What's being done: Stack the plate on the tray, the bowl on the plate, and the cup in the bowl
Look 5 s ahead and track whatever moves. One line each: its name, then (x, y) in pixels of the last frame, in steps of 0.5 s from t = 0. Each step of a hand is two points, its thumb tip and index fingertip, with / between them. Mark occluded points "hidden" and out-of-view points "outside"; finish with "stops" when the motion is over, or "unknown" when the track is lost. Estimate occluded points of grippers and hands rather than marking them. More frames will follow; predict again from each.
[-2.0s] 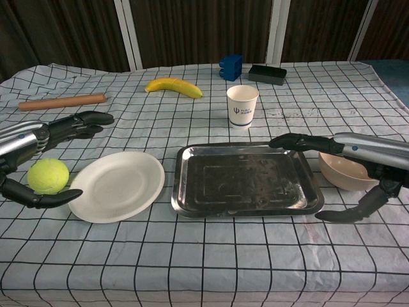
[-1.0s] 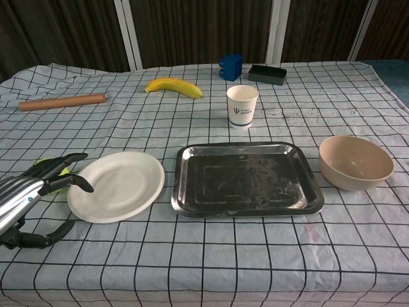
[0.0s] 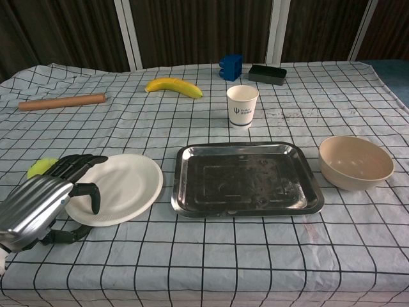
white paper plate: (114, 190) (115, 186) (107, 164) (166, 147) (235, 157) (233, 168) (241, 173) (240, 182) (232, 181) (224, 178) (214, 176)
left robot hand: (93, 224)/(95, 213) (98, 219)/(93, 213) (88, 203)/(83, 196) (143, 186)/(138, 178) (212, 191)/(210, 184) (215, 199)/(214, 193) (217, 201)/(248, 135) (217, 204)/(246, 138) (197, 192)/(228, 132) (186, 177)/(219, 121) (178, 165)/(210, 111)

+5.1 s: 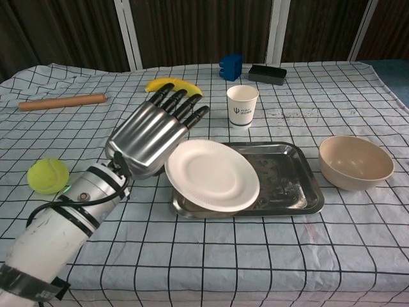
beige bowl: (355, 162) (355, 162) (355, 162) (355, 162) (355, 162) (357, 164) (358, 157) (318, 123) (245, 135) (220, 154) (225, 160)
left robot hand: (177, 163)/(208, 109) (164, 161)/(198, 110) (129, 153)/(167, 99) outside outside outside outside outside outside outside outside
right robot hand: outside outside outside outside (394, 201)/(351, 159) (375, 193)/(371, 181) (371, 181)/(368, 168) (330, 147)/(328, 133) (253, 160)/(252, 146) (234, 171)/(228, 160) (254, 161)/(230, 136)

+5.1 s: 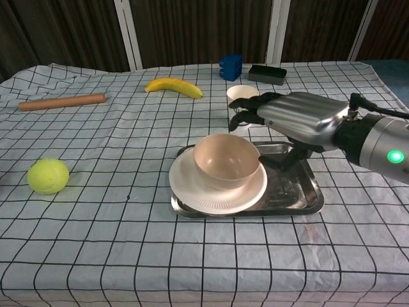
white paper cup: (242, 107) (242, 107) (242, 107) (244, 107) (245, 103) (228, 92) (224, 118) (225, 140) (225, 155) stops
right robot hand: (259, 159)/(231, 130) (288, 105)/(269, 73) (274, 101)/(262, 76) (256, 111)/(251, 95) (247, 111)/(246, 99) (229, 99)/(229, 85) (230, 126)/(227, 110) (234, 145)/(224, 132) (249, 151)/(231, 131) (302, 129)/(272, 66) outside

